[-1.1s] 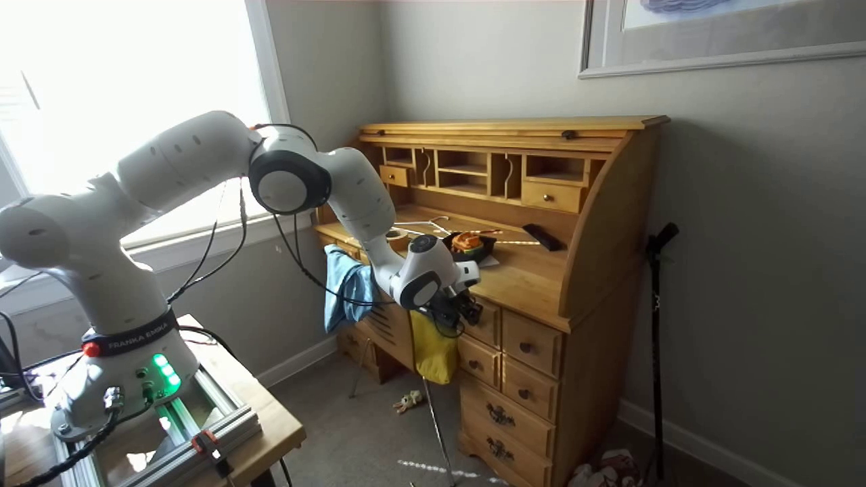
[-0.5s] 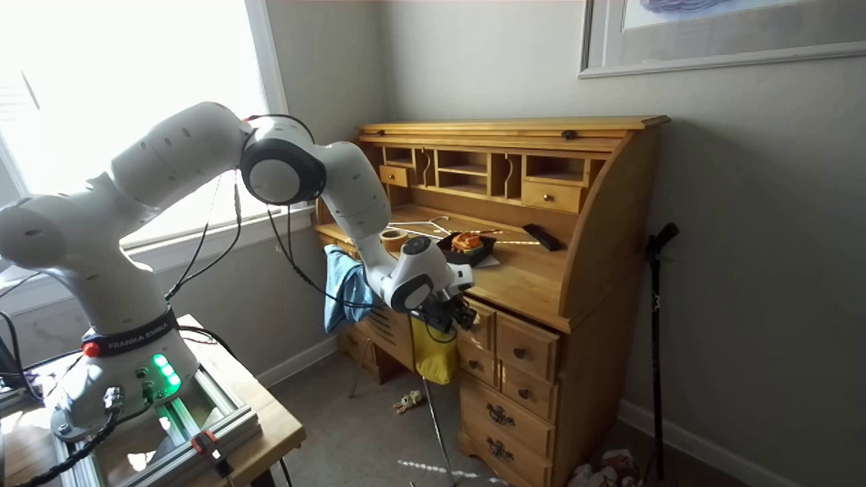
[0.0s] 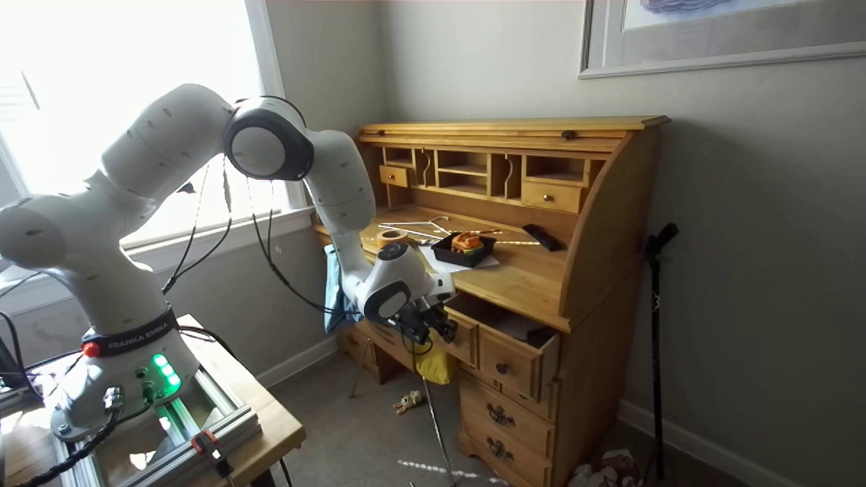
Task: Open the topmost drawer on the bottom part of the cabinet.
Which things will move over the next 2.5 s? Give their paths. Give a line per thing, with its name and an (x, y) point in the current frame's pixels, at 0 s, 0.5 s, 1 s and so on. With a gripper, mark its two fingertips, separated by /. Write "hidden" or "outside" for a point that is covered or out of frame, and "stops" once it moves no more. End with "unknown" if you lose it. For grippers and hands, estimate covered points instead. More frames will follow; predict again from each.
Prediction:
gripper: (453, 338)/(445, 334) (436, 350)/(429, 345) (410, 368)/(403, 362) (402, 362)/(392, 353) (396, 338)/(378, 318) (391, 313)/(371, 294)

